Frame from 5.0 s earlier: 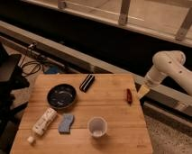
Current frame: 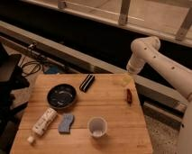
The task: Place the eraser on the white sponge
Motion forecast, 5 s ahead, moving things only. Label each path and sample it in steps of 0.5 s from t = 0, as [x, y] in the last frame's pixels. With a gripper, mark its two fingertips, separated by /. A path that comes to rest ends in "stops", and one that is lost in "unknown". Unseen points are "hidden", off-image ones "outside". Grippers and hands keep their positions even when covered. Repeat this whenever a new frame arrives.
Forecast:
robot's right gripper: [121, 86]/[130, 73] [120, 85]/[128, 72] [118, 84]/[126, 71] [116, 82]/[124, 69] [103, 81]/[110, 68] [89, 81]/[101, 70] [89, 80]/[101, 69] [86, 81]/[99, 75] [83, 81]/[98, 78] [82, 79]/[99, 80] [81, 79]/[97, 79]

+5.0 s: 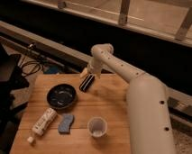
black eraser with white stripes: [87, 83] [86, 84] [86, 84] [85, 85] [84, 85] [83, 85] [82, 86] [82, 86] [81, 87] [80, 87] [79, 87]
robot's right gripper: [81, 79]/[97, 79] [77, 79]/[94, 82] [76, 81]/[92, 84] [77, 82]/[93, 85] [79, 83]/[91, 86] [80, 84]/[89, 86] [84, 82]/[85, 82] [82, 79]/[85, 79] [79, 81]/[84, 82] [77, 84]/[82, 84] [73, 87]/[78, 87]

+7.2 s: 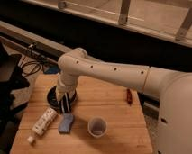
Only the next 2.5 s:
black eraser with white stripes: [65, 103] [64, 106] [61, 108] [61, 116] [65, 121] [67, 125]
robot's right gripper: [60, 101]/[66, 100] [58, 104]/[64, 102] [56, 107]/[63, 105] [56, 115]/[62, 113] [58, 121]/[68, 118] [54, 126]/[75, 120]

